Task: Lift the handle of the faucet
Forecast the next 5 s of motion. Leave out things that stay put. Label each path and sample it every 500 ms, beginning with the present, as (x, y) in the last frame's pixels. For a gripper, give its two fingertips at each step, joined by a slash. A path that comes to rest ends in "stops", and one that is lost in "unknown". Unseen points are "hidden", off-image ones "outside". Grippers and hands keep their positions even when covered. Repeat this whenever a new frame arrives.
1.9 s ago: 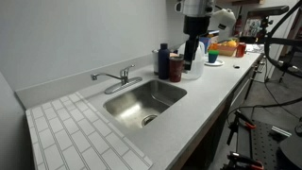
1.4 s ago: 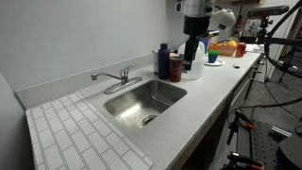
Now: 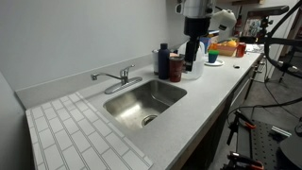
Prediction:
gripper: (192, 60)/(188, 70) (192, 60)/(188, 70) (188, 34)/(182, 41) (183, 6)/(175, 8) (179, 21)/(170, 25) (165, 49)/(155, 55) (156, 55)/(145, 61) (155, 55)/(145, 62) (148, 68)/(138, 75) (140, 72)/(128, 78) (137, 72)/(126, 78)

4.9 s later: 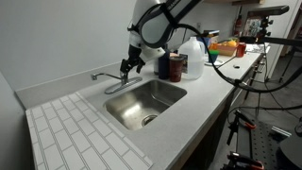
gripper: (137, 72)/(126, 78) (136, 70)/(124, 75) (127, 63)/(114, 67) (124, 62)/(111, 65) (119, 64)/(107, 67) (126, 67)/(115, 69) (132, 65)/(122, 68) (132, 65)/(122, 69) (134, 65)/(124, 71) (135, 66)/(124, 72) (137, 60)/(128, 68)

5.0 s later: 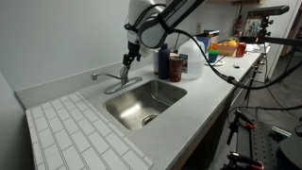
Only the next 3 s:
gripper: (137, 60)/(128, 68) (137, 59)/(128, 68) (132, 57)/(120, 62) (126, 42)/(113, 44) (128, 36)/(115, 37) (137, 37)/(125, 38) (140, 36)/(127, 38)

